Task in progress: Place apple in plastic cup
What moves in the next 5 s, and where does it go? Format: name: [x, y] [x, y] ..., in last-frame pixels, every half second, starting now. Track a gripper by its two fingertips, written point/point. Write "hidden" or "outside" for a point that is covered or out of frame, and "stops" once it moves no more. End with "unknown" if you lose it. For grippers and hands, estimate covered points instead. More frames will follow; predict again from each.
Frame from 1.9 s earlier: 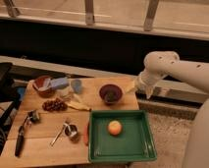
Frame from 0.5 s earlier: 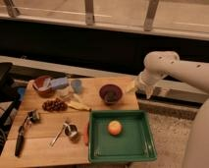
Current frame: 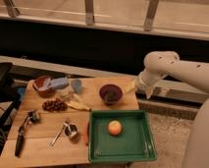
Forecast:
red-yellow apple: [115, 128] [115, 128] [115, 128] [115, 128] [115, 128] [115, 128] [115, 128] [115, 128] [113, 129] [114, 124] [114, 110]
robot's right gripper: [129, 92]/[149, 96] [129, 92]/[149, 96] [117, 96]/[138, 96] [114, 107]/[134, 106] [113, 107]/[134, 105] [111, 112]/[131, 110] [107, 120]/[127, 119] [106, 125]/[125, 126] [109, 127]/[118, 127] [115, 124]/[116, 124] [117, 109]/[119, 109]

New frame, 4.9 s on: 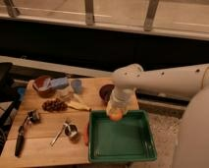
red-yellow apple: [115, 113] [110, 97] [107, 87] [104, 85] [94, 77] [88, 73] [86, 74] [84, 75] [83, 73] [82, 70] [84, 71]
robot's right gripper: [117, 112]/[119, 112] [114, 90]/[115, 90] [109, 86]/[111, 86] [107, 84]/[109, 84] [96, 76]/[97, 76] [89, 72]/[90, 72] [89, 74]/[90, 74] [86, 75]/[87, 75] [84, 73]/[85, 73] [85, 70]/[86, 70] [85, 70]/[86, 70]

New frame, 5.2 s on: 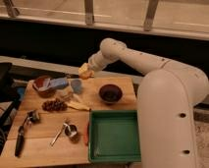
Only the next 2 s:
red-yellow apple: [85, 73] [81, 75] [79, 75] [77, 77] [75, 78]
robot's right gripper: [88, 72]/[89, 72] [83, 75]/[84, 75] [81, 75]/[83, 75] [74, 76]/[85, 77] [71, 76]/[84, 77]

